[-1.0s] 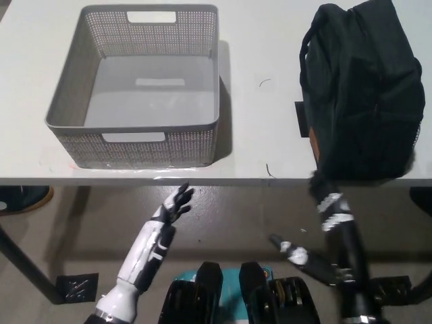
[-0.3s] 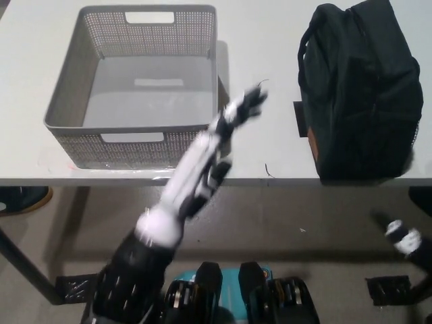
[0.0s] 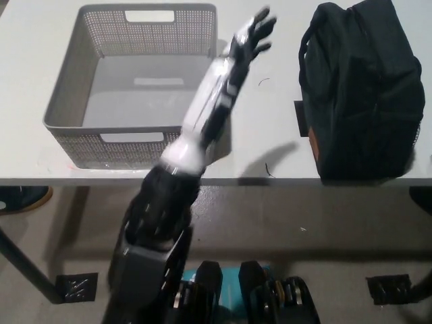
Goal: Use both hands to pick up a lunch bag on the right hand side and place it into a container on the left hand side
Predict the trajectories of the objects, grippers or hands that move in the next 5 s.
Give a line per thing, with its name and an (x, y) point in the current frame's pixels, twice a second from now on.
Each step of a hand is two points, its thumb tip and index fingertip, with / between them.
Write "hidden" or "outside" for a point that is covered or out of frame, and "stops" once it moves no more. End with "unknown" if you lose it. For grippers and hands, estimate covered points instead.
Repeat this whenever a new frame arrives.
black lunch bag: (363, 93) (363, 93) (363, 93) (363, 93) (359, 89) (338, 71) (314, 65) (287, 63) (296, 64) (321, 67) (365, 57)
left hand: (242, 63)/(267, 8) (228, 0)/(259, 0) (279, 18)/(303, 36) (305, 90)/(300, 81) (314, 103)/(285, 84) (317, 73)/(291, 59) (289, 55)/(274, 56) (255, 44)/(248, 55) (262, 38)/(256, 50) (283, 26)/(279, 39) (334, 4)/(327, 22)
right hand: outside outside outside outside (410, 53)/(427, 32) (378, 36)/(398, 32) (347, 35)/(358, 32) (312, 37)/(327, 39) (307, 31)/(333, 27) (311, 24)/(352, 0) (354, 2)/(406, 0)

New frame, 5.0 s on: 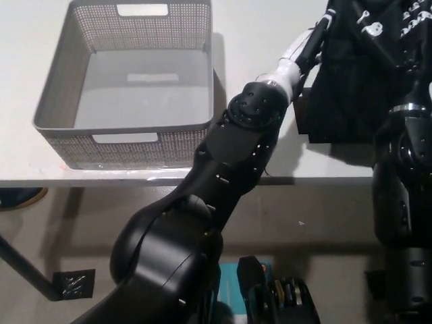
black lunch bag: (365, 57) (370, 38) (335, 0) (273, 0) (196, 0) (146, 10) (156, 41) (163, 59) (154, 59) (153, 61) (156, 64)
left hand: (334, 4)/(327, 22) (344, 0)/(338, 0) (292, 0)/(284, 0) (212, 0)/(203, 0) (134, 0)/(127, 0) (86, 0)/(81, 0) (101, 0)/(96, 0) (89, 4)/(80, 2) (73, 6)/(62, 2) (79, 91)/(92, 46) (78, 191)/(108, 129)
right hand: (354, 2)/(406, 0) (375, 0)/(419, 0) (347, 0)/(381, 0) (290, 0)/(318, 0) (213, 0)/(237, 0) (163, 0)/(182, 0) (163, 16)/(193, 0) (238, 30)/(284, 0) (292, 27)/(352, 0) (315, 90)/(377, 25) (332, 190)/(389, 106)

